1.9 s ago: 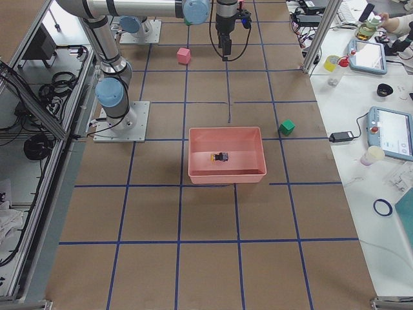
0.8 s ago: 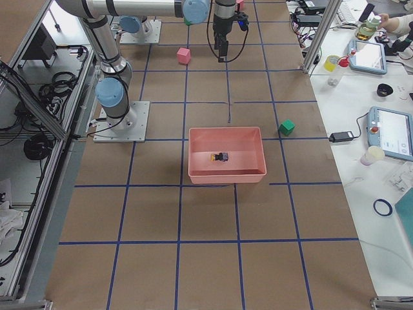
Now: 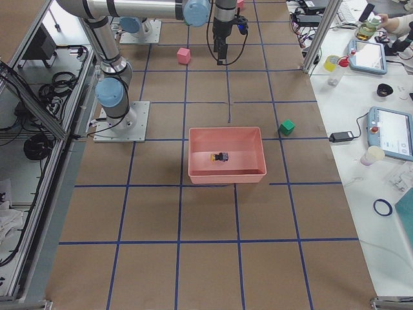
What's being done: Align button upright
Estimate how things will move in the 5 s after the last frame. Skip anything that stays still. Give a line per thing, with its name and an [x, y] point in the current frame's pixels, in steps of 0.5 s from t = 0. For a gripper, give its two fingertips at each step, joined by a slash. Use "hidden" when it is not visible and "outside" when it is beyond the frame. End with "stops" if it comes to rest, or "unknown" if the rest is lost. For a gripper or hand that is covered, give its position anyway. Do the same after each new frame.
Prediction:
robot's right gripper: [216, 53]/[219, 65] [223, 60]/[225, 72] [230, 85]/[228, 100] [233, 115]/[231, 131] [231, 132]/[229, 148] [227, 141]/[225, 156] [226, 147]/[224, 162] [224, 150]/[221, 165] [222, 150]/[219, 165] [221, 154]/[219, 162] [224, 152]/[222, 159]

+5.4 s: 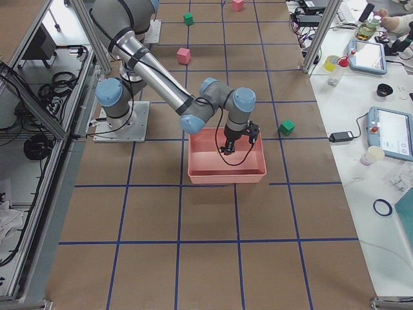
black push button with yellow cap: [226, 150] [237, 121] [248, 91] [253, 72] [250, 67] [247, 64] stops
robot's left gripper: outside outside outside outside outside outside outside outside outside outside [230, 2]/[230, 9]
robot's right gripper: [228, 147]/[226, 154] [242, 128]/[241, 135] [252, 87]/[252, 94] [256, 70]/[255, 75] [252, 63]/[251, 68] [249, 62]/[247, 67] [246, 62]/[245, 67] [245, 59]/[242, 68] [242, 47]/[240, 59] [236, 48]/[236, 61] [232, 50]/[233, 63]

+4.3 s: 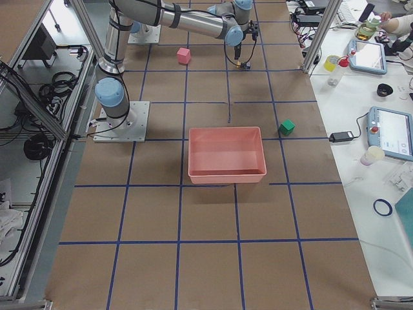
robot's left gripper: outside outside/[225, 4] [233, 11]/[233, 19] [234, 28]/[233, 36] [230, 42]/[229, 51] [228, 54]/[227, 62] [237, 57]/[236, 65] [240, 59]/[240, 68] [241, 61]/[241, 68] [241, 64]/[241, 68] [243, 60]/[243, 64]
robot's right gripper: [237, 47]/[236, 59] [234, 49]/[235, 62] [232, 55]/[234, 67] [234, 65]/[236, 78] [236, 68]/[238, 82] [237, 70]/[238, 83] [237, 68]/[238, 82] [237, 67]/[239, 80] [237, 64]/[238, 78] [233, 57]/[236, 70] [229, 56]/[231, 69]

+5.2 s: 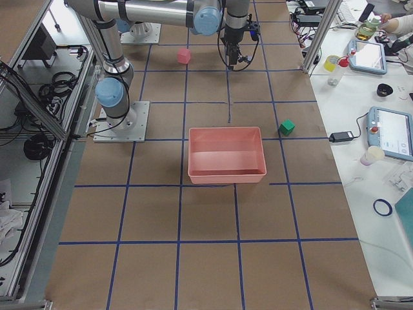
black push button with yellow cap: [243, 59] [236, 55] [229, 51] [226, 52] [227, 57] [228, 62] [226, 65] stops
robot's left gripper: [242, 57]/[242, 61] [234, 49]/[234, 53] [223, 48]/[224, 52] [224, 51]/[226, 55] [227, 55]/[230, 59] [225, 58]/[228, 62] [222, 60]/[225, 64] [221, 59]/[225, 64] [222, 47]/[228, 54] [219, 20]/[223, 27] [217, 4]/[217, 11]

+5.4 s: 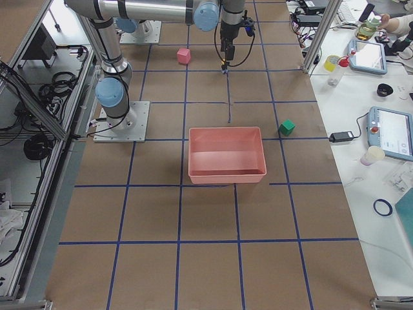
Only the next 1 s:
robot's left gripper: outside/[222, 6] outside outside

